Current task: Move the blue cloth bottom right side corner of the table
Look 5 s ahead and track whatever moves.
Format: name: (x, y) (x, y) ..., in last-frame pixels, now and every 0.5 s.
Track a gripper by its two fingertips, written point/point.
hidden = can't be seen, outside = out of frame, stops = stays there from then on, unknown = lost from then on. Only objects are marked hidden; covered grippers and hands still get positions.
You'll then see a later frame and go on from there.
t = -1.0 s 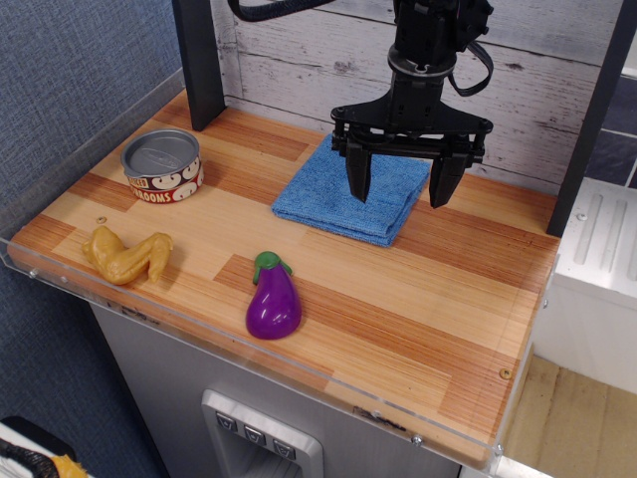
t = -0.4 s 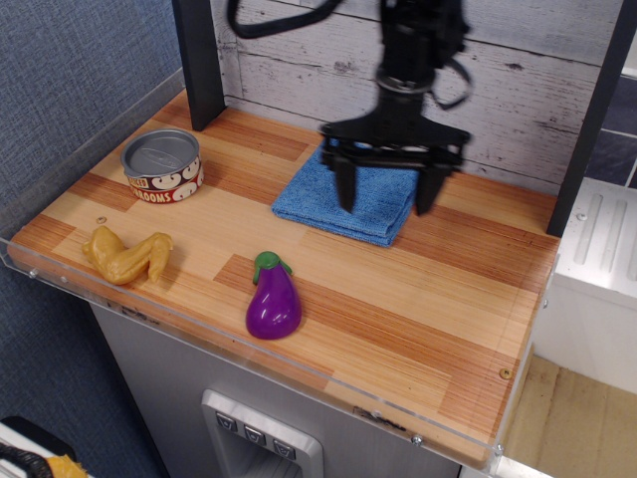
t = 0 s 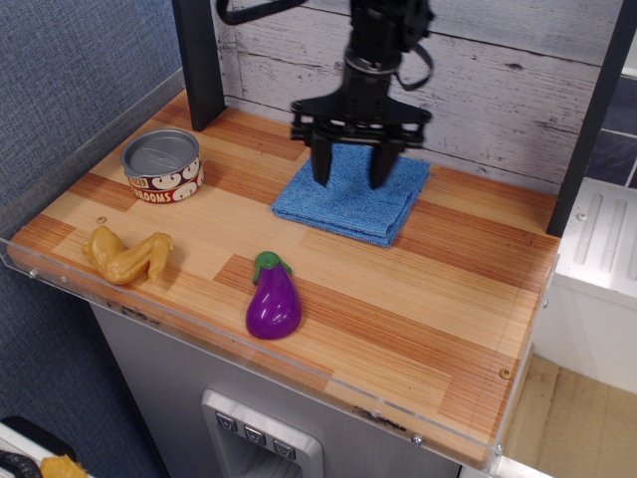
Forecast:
blue folded cloth: (352, 189) (352, 189) (352, 189) (362, 195) (412, 225) (430, 266) (448, 308) (445, 318) (439, 330) (400, 359) (389, 361)
black robot gripper: (321, 185)/(375, 188) (330, 183)/(347, 184) (331, 185)/(342, 186) (342, 191)/(353, 192) (391, 216)/(403, 217) (406, 255)/(418, 256) (420, 295)/(433, 296) (417, 304)/(430, 305) (410, 318)/(423, 319) (363, 361)/(377, 363) (347, 358)/(361, 361)

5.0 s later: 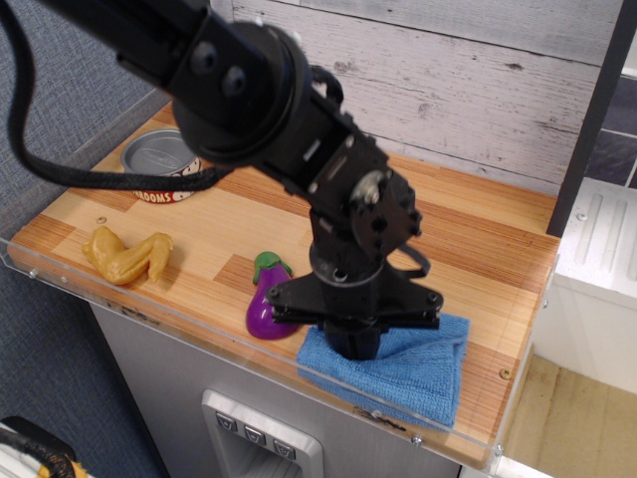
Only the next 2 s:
blue folded cloth: (389, 361) (408, 350) (416, 344) stops
black robot gripper: (347, 358)/(361, 361) (378, 331)/(392, 333) (384, 301)/(399, 302) (343, 242)/(397, 238) (296, 173)/(371, 172)

